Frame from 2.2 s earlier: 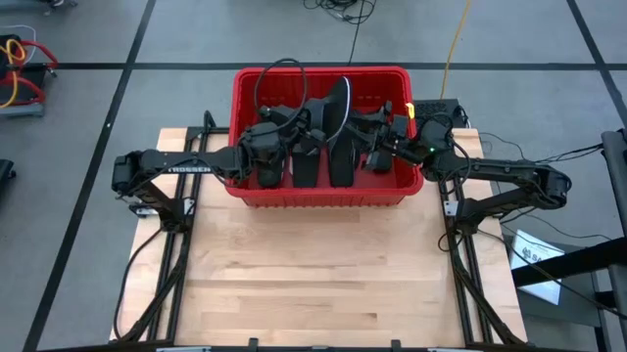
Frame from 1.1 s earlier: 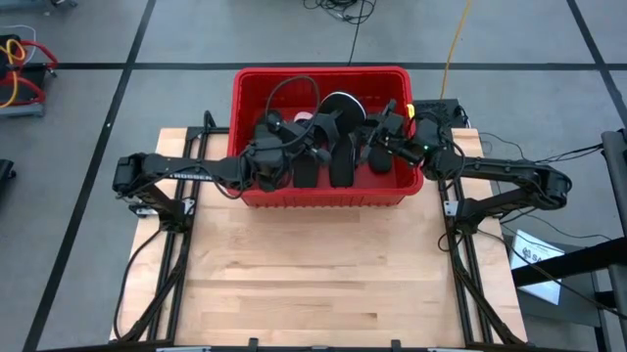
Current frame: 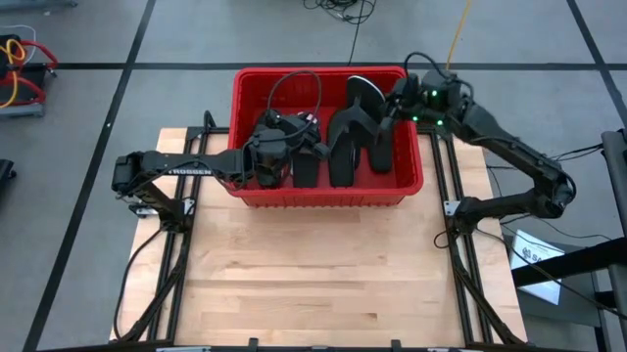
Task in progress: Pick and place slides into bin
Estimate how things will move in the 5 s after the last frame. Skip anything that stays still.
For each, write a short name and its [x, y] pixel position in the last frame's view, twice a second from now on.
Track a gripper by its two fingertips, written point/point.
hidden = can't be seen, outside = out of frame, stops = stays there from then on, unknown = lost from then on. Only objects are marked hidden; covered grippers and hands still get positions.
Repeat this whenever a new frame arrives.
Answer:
black flip-flop with grey strap: [364, 111] [375, 130] [378, 135] [379, 137] [376, 139] [378, 142] stops
robot's left gripper: [312, 110]/[322, 117] [311, 110]/[321, 117] [311, 110]/[321, 117] [311, 110]/[321, 117] [311, 110]/[321, 117] [311, 110]/[321, 117] [292, 105]/[299, 110] [258, 129]/[259, 129] [235, 155]/[235, 156] [224, 172]/[224, 172] [218, 182]/[218, 182]
robot's right gripper: [367, 101]/[369, 99] [379, 115]/[380, 113] [381, 121]/[383, 119] [382, 123]/[385, 120] [384, 120]/[389, 115] [383, 114]/[390, 108] [406, 102]/[408, 98] [421, 140]/[421, 140] [444, 192]/[444, 192] [451, 215]/[451, 215] [452, 225]/[452, 225]

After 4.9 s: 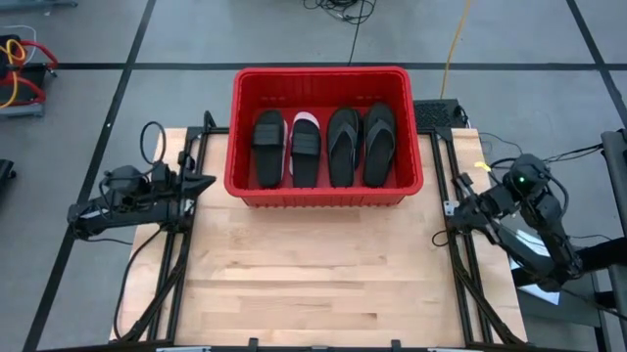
robot's left gripper: [217, 180]/[217, 180] [225, 189]/[225, 189] [232, 201]/[232, 201] [232, 218]/[232, 218] [230, 229]/[229, 230] stops
robot's right gripper: [451, 223]/[451, 223] [438, 219]/[438, 219] [437, 225]/[437, 225] [435, 228]/[435, 228] [423, 237]/[423, 237] stops

